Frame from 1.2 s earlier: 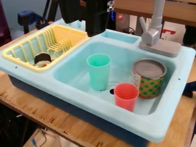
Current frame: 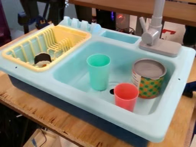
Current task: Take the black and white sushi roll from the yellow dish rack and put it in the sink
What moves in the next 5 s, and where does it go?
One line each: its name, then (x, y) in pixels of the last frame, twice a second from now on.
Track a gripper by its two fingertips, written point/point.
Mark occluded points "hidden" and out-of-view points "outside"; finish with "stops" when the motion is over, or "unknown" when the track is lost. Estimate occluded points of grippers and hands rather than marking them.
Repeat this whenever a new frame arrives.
black and white sushi roll: (43, 61) (43, 61) (43, 61) (43, 61) (46, 53) (58, 35) (74, 31) (75, 50) (70, 63) (65, 74) (68, 80)
black robot gripper: (31, 15)/(56, 25) (29, 37)/(52, 42) (29, 53)/(51, 57) (30, 63)/(50, 65) (37, 56)/(53, 58) (49, 36)/(64, 40) (63, 30)/(79, 38) (64, 49)/(80, 58) (59, 63)/(74, 70) (56, 74)/(70, 81) (57, 76)/(74, 84)

